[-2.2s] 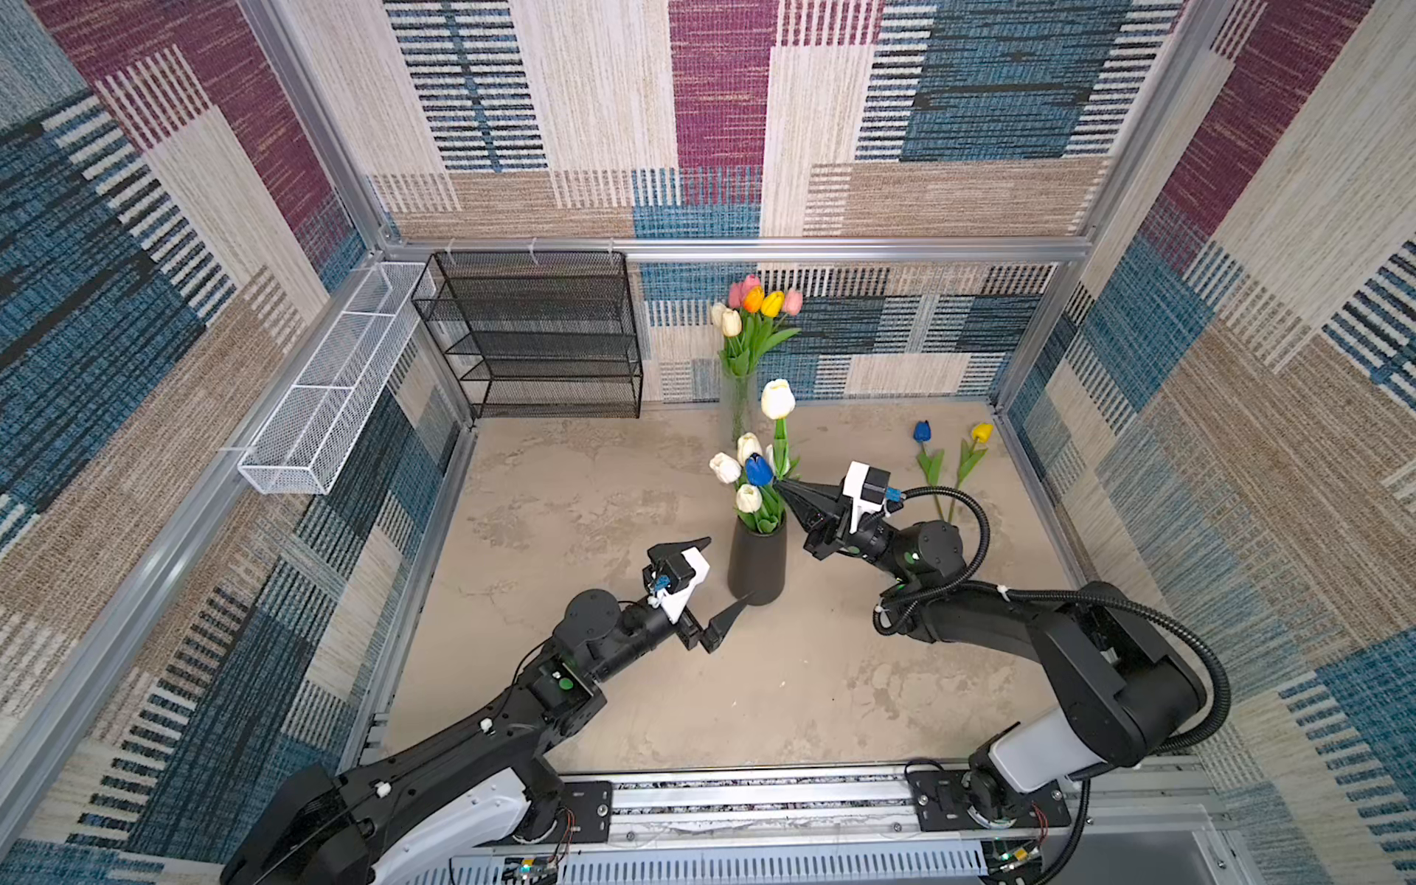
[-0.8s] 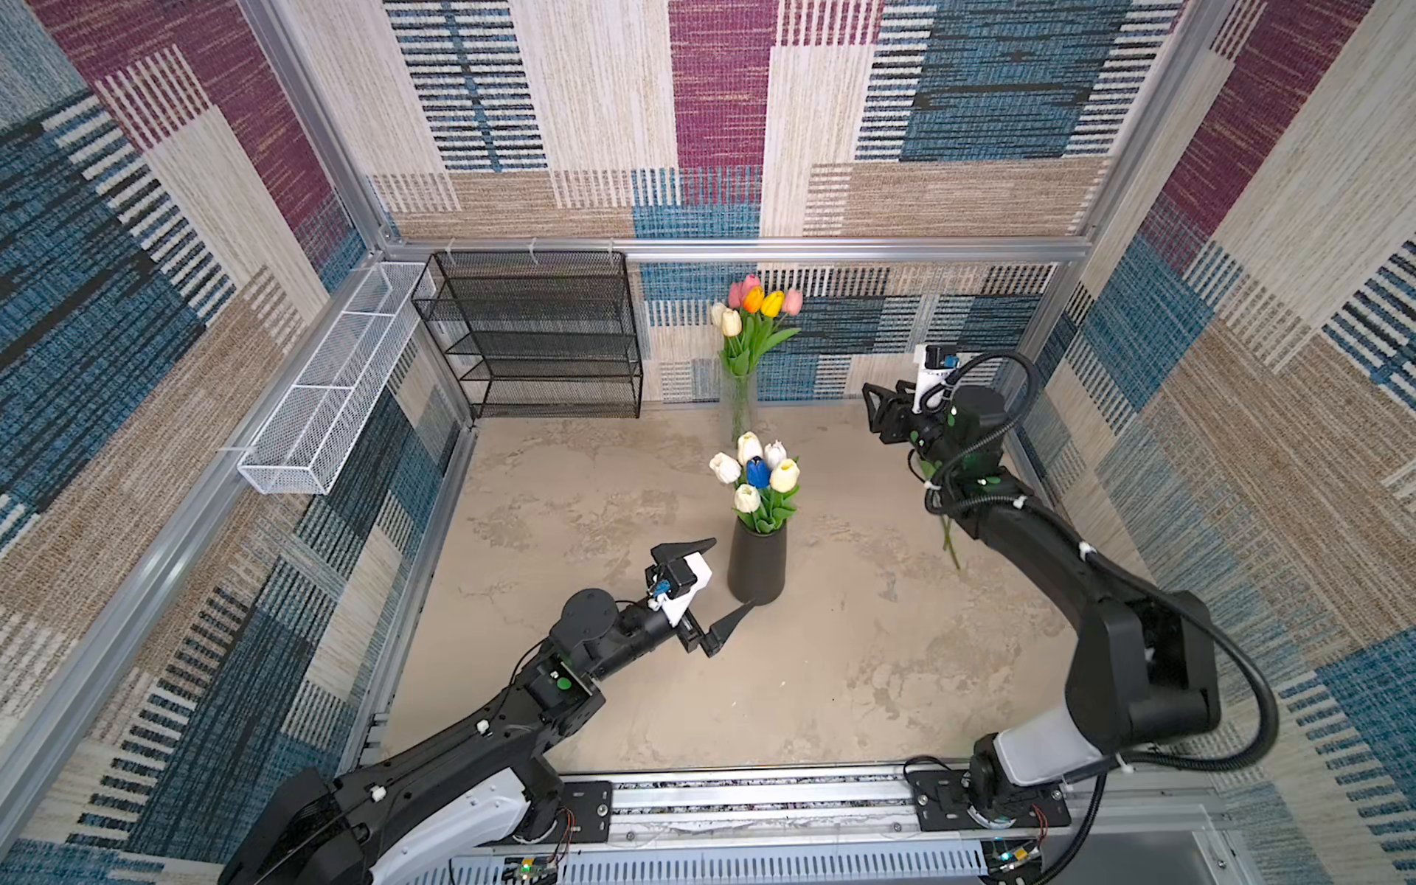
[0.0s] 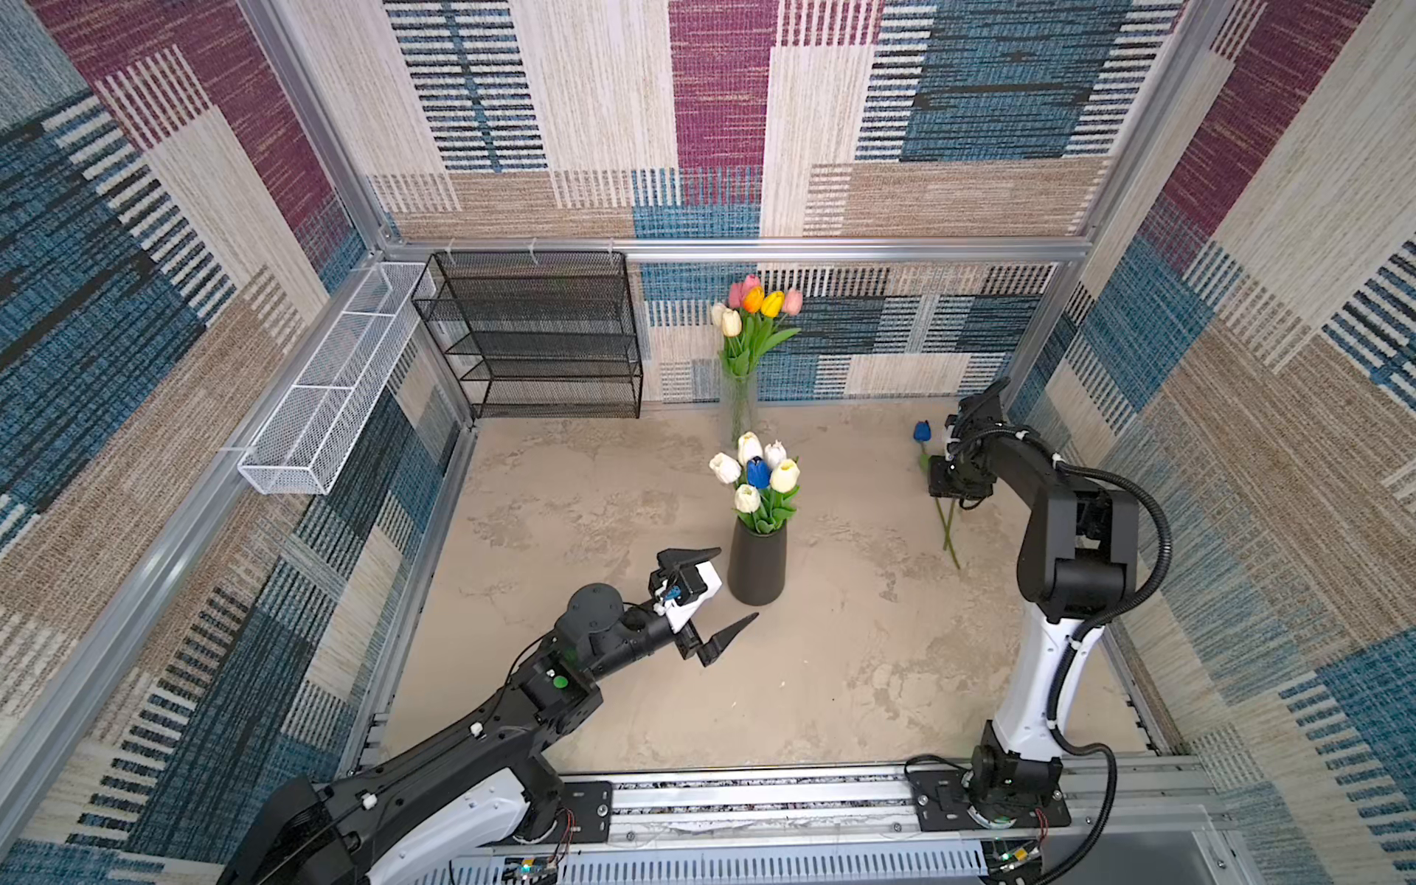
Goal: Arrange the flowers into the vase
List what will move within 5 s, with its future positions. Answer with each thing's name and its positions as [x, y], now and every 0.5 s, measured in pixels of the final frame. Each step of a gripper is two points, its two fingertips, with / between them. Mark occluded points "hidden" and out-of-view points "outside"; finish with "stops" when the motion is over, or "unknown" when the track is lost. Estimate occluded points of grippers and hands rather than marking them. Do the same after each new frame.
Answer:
blue tulip: [934, 482] [934, 482] [924, 474] [914, 445] [885, 421] [859, 417] [845, 413] [842, 402] [841, 394] [829, 404] [812, 429]
robot's left gripper: [720, 552]/[756, 613] [723, 555]/[757, 616] [721, 555]/[756, 616] [716, 552]/[752, 613] [703, 539]/[746, 592] [688, 528]/[738, 573] [690, 524]/[740, 569] [694, 521]/[743, 565] stops
robot's right gripper: [930, 490]/[951, 492] [930, 499]/[943, 499] [923, 493]/[926, 493] [915, 468]/[916, 468] [886, 436]/[887, 436] [840, 468]/[840, 467] [822, 447]/[823, 447] [819, 430]/[819, 429] [817, 430]/[817, 429] [804, 440]/[805, 439] [797, 462]/[798, 461]

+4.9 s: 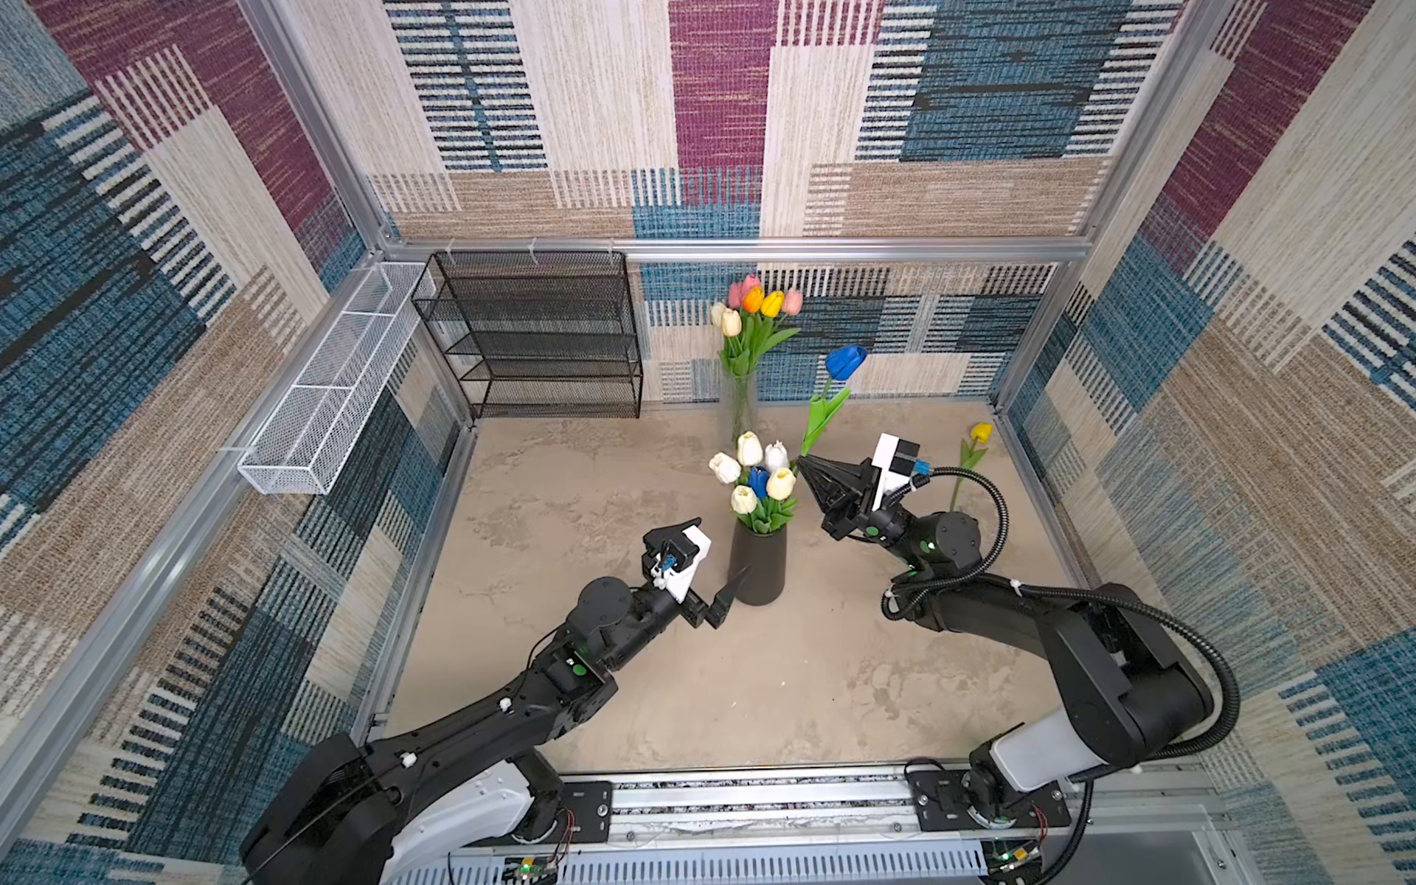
blue tulip: [816, 425] [792, 447] [786, 481] [783, 502] stops
yellow tulip: [967, 471] [967, 471] [967, 471] [967, 471] [967, 471] [967, 471] [967, 471] [960, 473] [947, 476] [885, 423] [823, 414]
robot's left gripper: [701, 521]/[749, 567] [702, 523]/[750, 568] [701, 527]/[748, 571] [699, 526]/[747, 570] [702, 524]/[750, 571] [713, 531]/[756, 586] [715, 541]/[756, 596] [715, 541]/[755, 596] [715, 537]/[755, 593] [688, 521]/[736, 565] [695, 516]/[743, 559]
robot's right gripper: [799, 460]/[800, 458] [787, 471]/[787, 470] [782, 489]/[783, 488] [785, 497]/[800, 473] [827, 501]/[865, 466] [953, 462]/[984, 474] [952, 499]/[981, 511] [951, 494]/[970, 502] [943, 494]/[944, 494] [886, 472]/[886, 471] [823, 480]/[823, 479]

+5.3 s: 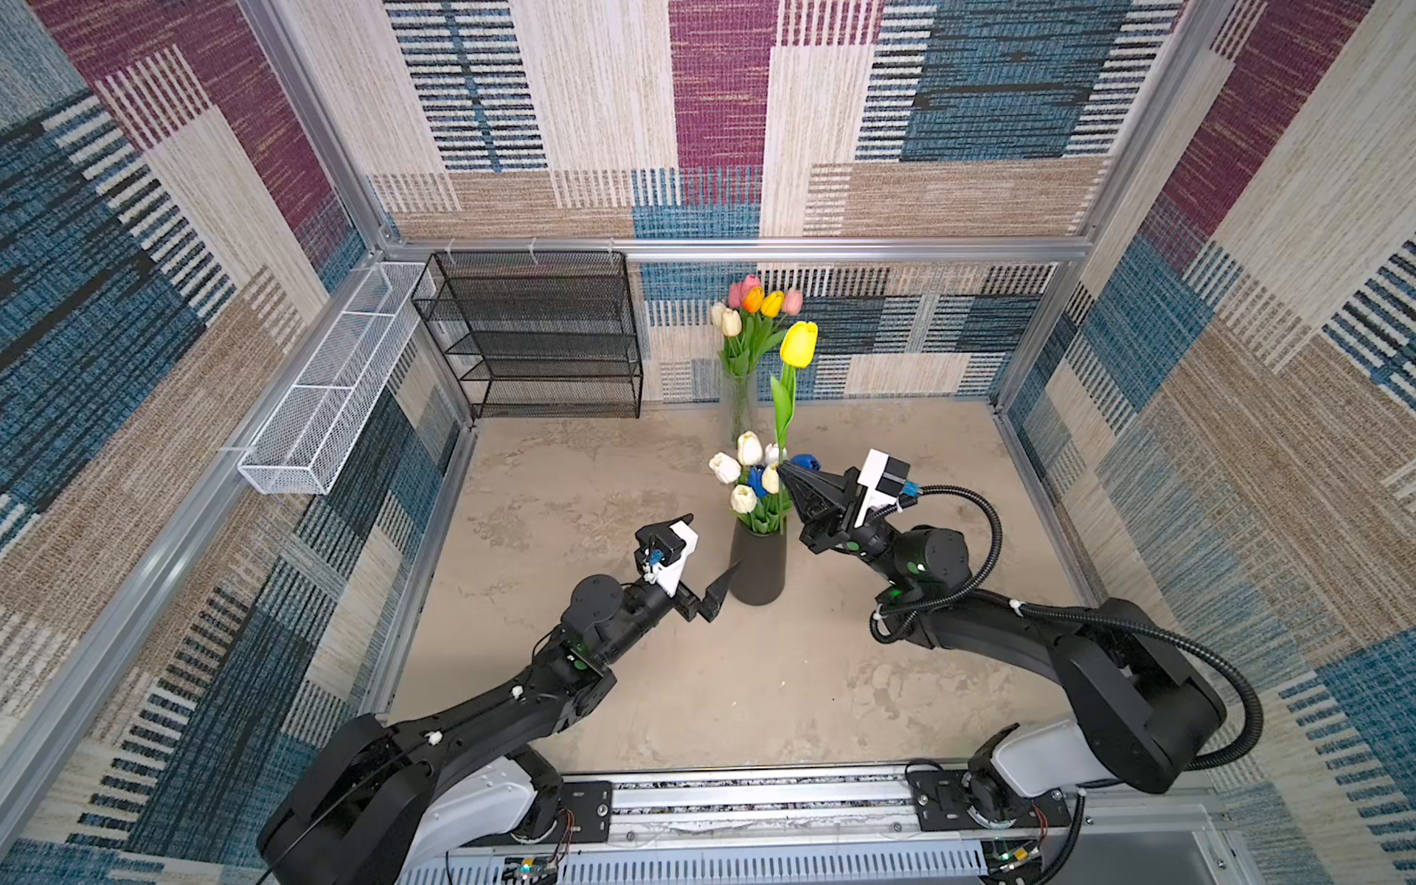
yellow tulip: [785, 409] [783, 422] [780, 435] [766, 463] [732, 514] [707, 552] [713, 534] [720, 515] [728, 495] [737, 490] [748, 489]
robot's left gripper: [693, 518]/[741, 561] [690, 518]/[739, 561] [691, 521]/[739, 564] [690, 523]/[738, 566] [690, 523]/[738, 565] [714, 511]/[738, 537] [729, 520]/[733, 524] [736, 502]/[739, 505] [748, 497]/[750, 500] [743, 499]/[746, 502] [756, 498]/[759, 501]
robot's right gripper: [781, 467]/[782, 465] [767, 455]/[767, 454] [772, 476]/[772, 475] [777, 491]/[782, 483] [795, 473]/[796, 471] [816, 474]/[821, 466] stops

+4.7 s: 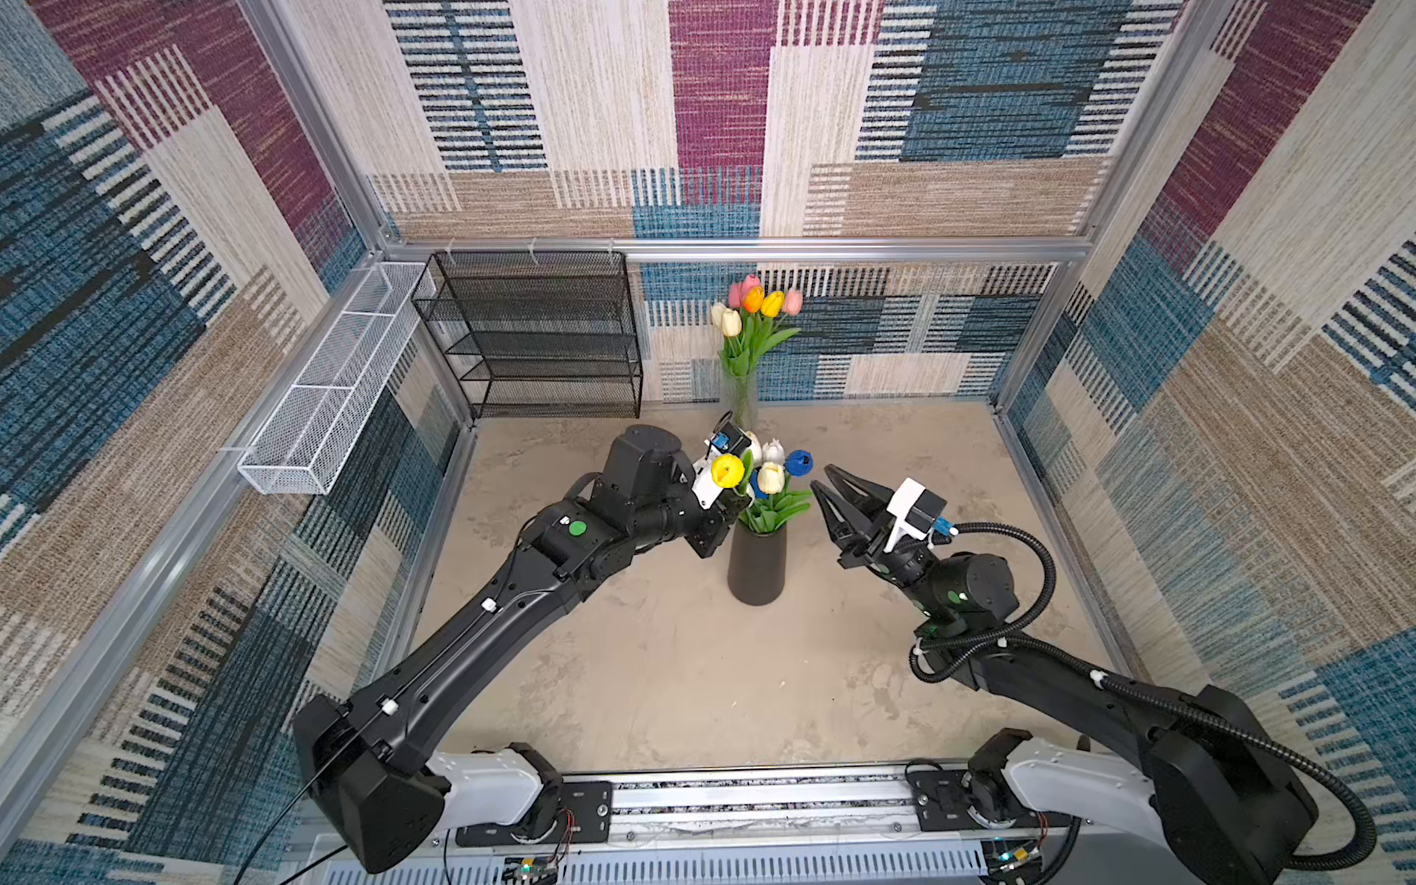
white tulip: [768, 502] [770, 500] [770, 501] [770, 502] [770, 502] [767, 497] [792, 458] [836, 400] [858, 360] [845, 350] [843, 354]
blue tulip: [781, 496] [781, 496] [781, 496] [781, 496] [781, 496] [778, 490] [802, 454] [846, 398] [866, 360] [854, 350] [854, 352]
yellow tulip: [741, 489] [752, 489] [759, 515] [768, 527] [770, 527] [766, 520] [789, 477] [832, 413] [853, 369] [841, 359] [839, 363]
black vase: [757, 558] [757, 558] [757, 558] [757, 558] [757, 558] [755, 556] [780, 520] [822, 462] [842, 422] [830, 410] [830, 414]
robot's left gripper: [747, 499]/[749, 502] [761, 505]/[764, 507] [727, 501]/[763, 541] [708, 496]/[745, 544] [683, 544]/[725, 593] [678, 546]/[723, 590] [672, 541]/[719, 583] [672, 527]/[721, 566] [668, 519]/[718, 557] stops
robot's right gripper: [814, 483]/[827, 468] [812, 484]/[825, 470] [815, 490]/[829, 474] [845, 497]/[865, 479] [795, 560]/[826, 525] [745, 544]/[773, 500] [743, 528]/[763, 496] [825, 432]/[859, 412] [830, 380]/[860, 363] [820, 377]/[848, 360] [824, 383]/[861, 360]

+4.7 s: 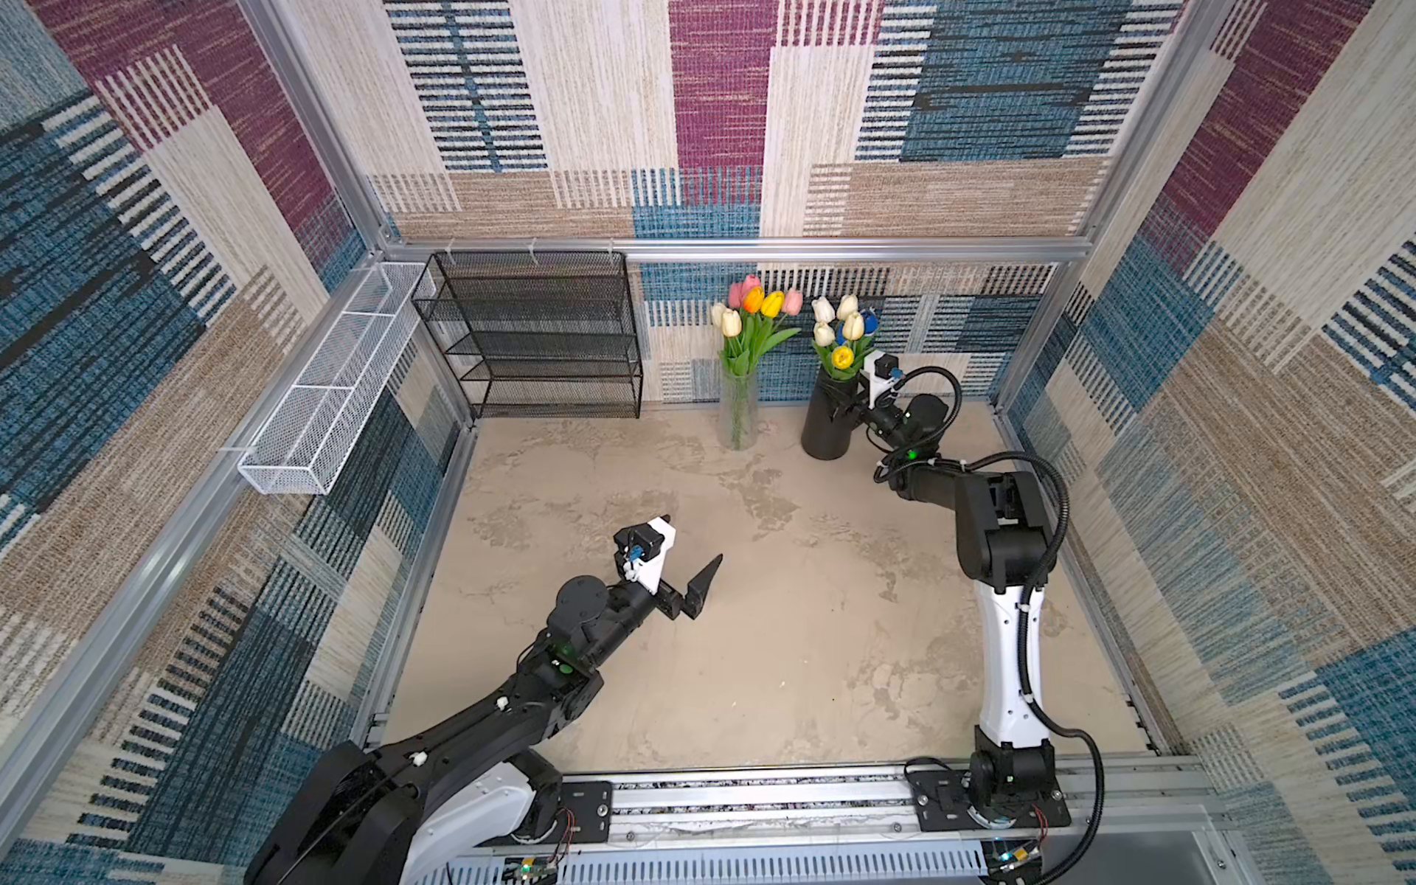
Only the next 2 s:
robot's left gripper: [669, 519]/[720, 556] [627, 507]/[687, 530] [515, 559]/[575, 550] [531, 551]/[589, 548] [527, 529]/[582, 525]
robot's right gripper: [820, 381]/[850, 361] [837, 405]/[878, 384] [911, 453]/[972, 459] [915, 527]/[975, 529] [912, 513]/[968, 512]

